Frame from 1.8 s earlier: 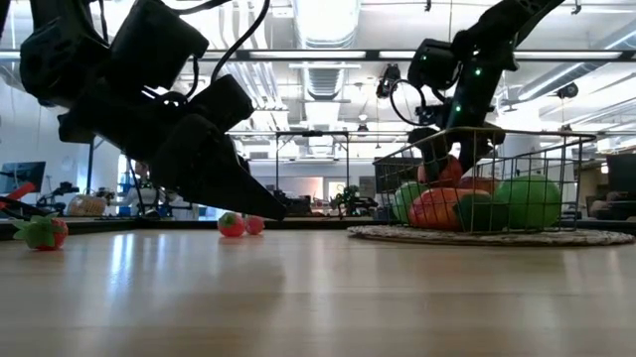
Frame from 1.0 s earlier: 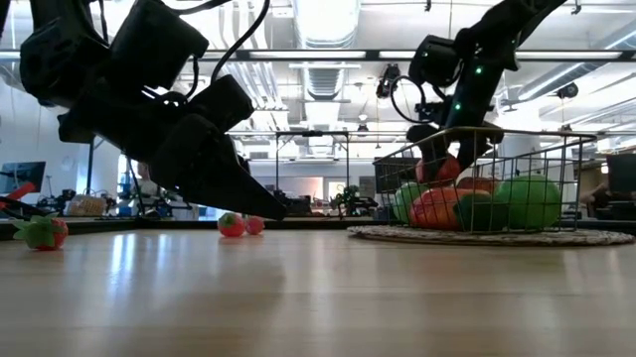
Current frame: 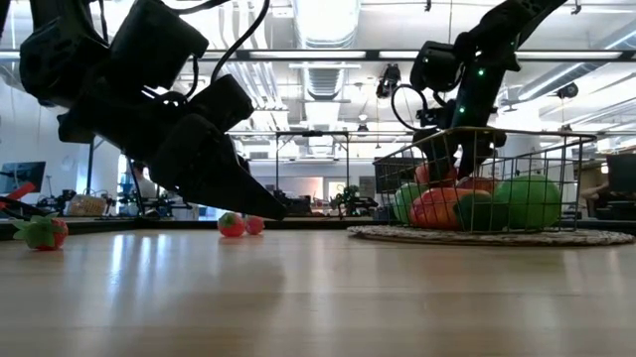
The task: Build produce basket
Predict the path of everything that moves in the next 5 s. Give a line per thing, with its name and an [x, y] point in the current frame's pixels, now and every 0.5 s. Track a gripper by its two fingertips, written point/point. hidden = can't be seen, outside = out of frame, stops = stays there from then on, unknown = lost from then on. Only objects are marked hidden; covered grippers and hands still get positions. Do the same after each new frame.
red apple: [436, 178] [437, 177] [438, 176] [437, 176] [435, 176] [422, 167] [419, 164] [419, 163] [422, 164] [430, 169] [437, 174]
robot's right gripper: [431, 200]/[457, 194] [456, 197]/[481, 188] [442, 162]/[470, 161] [421, 186]/[449, 178] [422, 188]/[444, 182] [415, 171]/[436, 170] [399, 174]/[420, 179] [398, 173]/[423, 178] [423, 177]/[449, 177] [430, 182]/[458, 184] [422, 180]/[452, 184]

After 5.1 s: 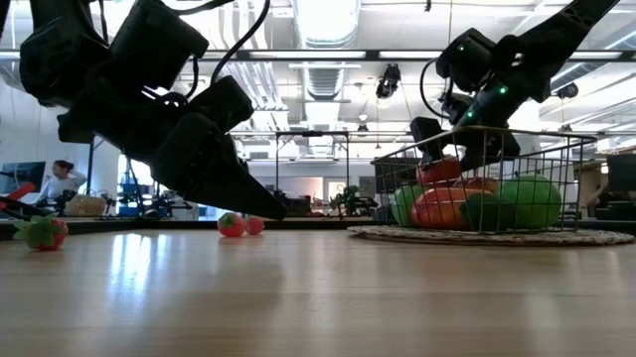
robot's left gripper: [283, 216]/[284, 215] [283, 216]/[284, 215] [281, 216]/[282, 216] [251, 156]/[247, 149] [125, 163]/[85, 157] outside outside outside [102, 223]/[30, 223] [107, 226]/[40, 230] [108, 222]/[47, 230]
robot's right gripper: [421, 181]/[453, 184] [427, 178]/[459, 176] [413, 152]/[441, 149] [393, 88]/[419, 92] [358, 135]/[387, 132] [311, 114]/[341, 120] [261, 103]/[295, 101] [252, 101]/[284, 110] [242, 104]/[269, 131] [66, 223]/[122, 218] [37, 245]/[72, 241]

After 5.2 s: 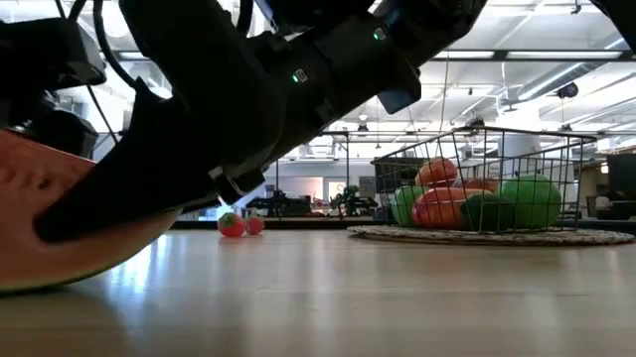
watermelon slice: [55, 212] [175, 152] [419, 29] [475, 95] [484, 146] [485, 159] [483, 162] [486, 162] [487, 161] [484, 157] [481, 154]
robot's left gripper: [96, 212]/[42, 218] [122, 188]/[81, 189] [166, 189]/[146, 201] [166, 190]/[145, 203] [169, 189]/[150, 202] [171, 183]/[153, 192] [173, 180]/[154, 188] [173, 180]/[154, 188] [173, 180]/[155, 187] [173, 180]/[155, 187] [173, 176]/[155, 181]
robot's right gripper: [72, 265]/[90, 261] [240, 194]/[247, 191] [450, 60]/[458, 61] [510, 118]/[513, 114] [518, 160]/[516, 158] [521, 169]/[517, 169] [514, 175]/[511, 176] [516, 177]/[512, 178] [516, 160]/[514, 164] [511, 167]/[511, 167] [502, 159]/[502, 159]

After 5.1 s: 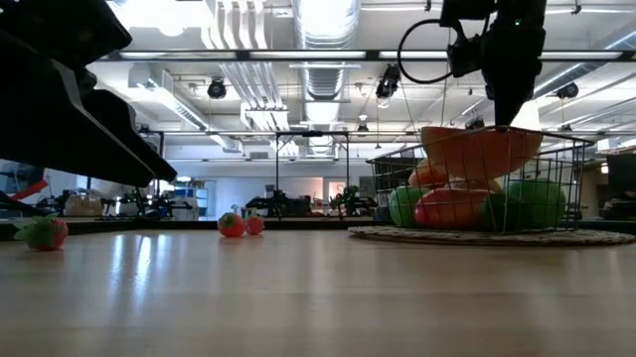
strawberry with large leaves: [44, 233] [44, 233] [44, 233] [44, 233] [44, 233] [47, 233] [52, 233] [55, 233] [50, 233] [120, 188] [241, 112]
robot's left gripper: [172, 174]/[151, 176] [171, 173]/[148, 173] [157, 167]/[139, 164] [98, 168]/[93, 165] outside [61, 195]/[37, 217] [53, 225]/[39, 241] [51, 237]/[45, 247] [52, 237]/[45, 243] [73, 221]/[67, 224] [256, 120]/[251, 110]
robot's right gripper: [500, 153]/[500, 154] [501, 152]/[502, 155] [423, 115]/[426, 120] [359, 40]/[359, 44] [310, 165]/[313, 164] [306, 180]/[309, 179] [301, 170]/[305, 169] [301, 169]/[305, 169] [301, 168]/[305, 167] [338, 153]/[341, 152] [448, 198]/[447, 197]

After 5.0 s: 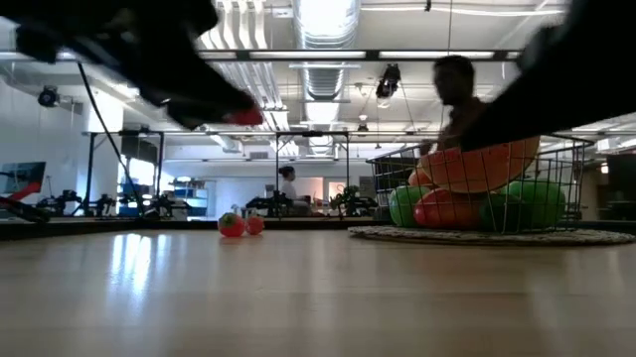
strawberry with large leaves: [241, 112] [412, 62] hidden hidden hidden hidden hidden hidden hidden hidden hidden
robot's left gripper: [256, 120]/[251, 110] [443, 70]/[451, 63] [448, 147]/[457, 146] [443, 162]/[452, 162] [442, 163]/[453, 162] [437, 157]/[454, 154] [408, 81]/[422, 74] [289, 122]/[295, 125] [206, 174]/[207, 176] [214, 195]/[221, 200] [233, 220]/[243, 229]
robot's right gripper: [448, 198]/[447, 197] [621, 129]/[609, 134] [610, 123]/[599, 128] [594, 110]/[585, 116] [594, 110]/[585, 116] [594, 110]/[585, 115] [594, 110]/[585, 115] [568, 101]/[562, 105] [472, 113]/[473, 115] [463, 115]/[465, 117] [463, 115]/[465, 117]

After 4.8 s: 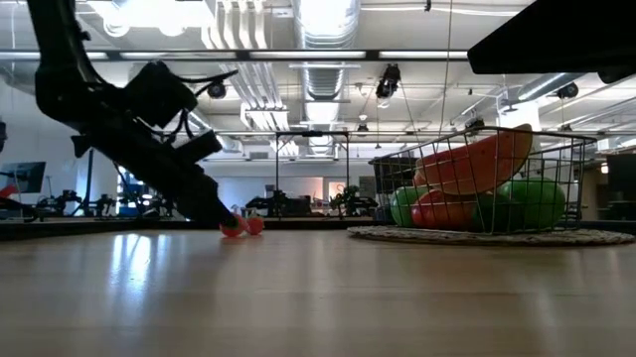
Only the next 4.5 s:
strawberry with long stem: [233, 225] [246, 226] [259, 226] [277, 212] [300, 192] [326, 169] [342, 150] [343, 138] [364, 137] [456, 112]
robot's left gripper: [225, 214]/[234, 222] [249, 223]/[259, 233] [256, 236]/[260, 246] [265, 233]/[262, 237] [317, 191]/[309, 183] [343, 174]/[333, 147] [347, 167]/[333, 136] [350, 158]/[336, 125] [358, 159]/[342, 120] [324, 233]/[317, 211]
robot's right gripper: [463, 115]/[465, 116] [463, 115]/[465, 116] [463, 115]/[465, 116] [482, 105]/[482, 107] [467, 180]/[467, 179] [408, 173]/[415, 156] [346, 188]/[356, 163] [329, 185]/[338, 164] [336, 184]/[343, 172] [455, 208]/[451, 198]

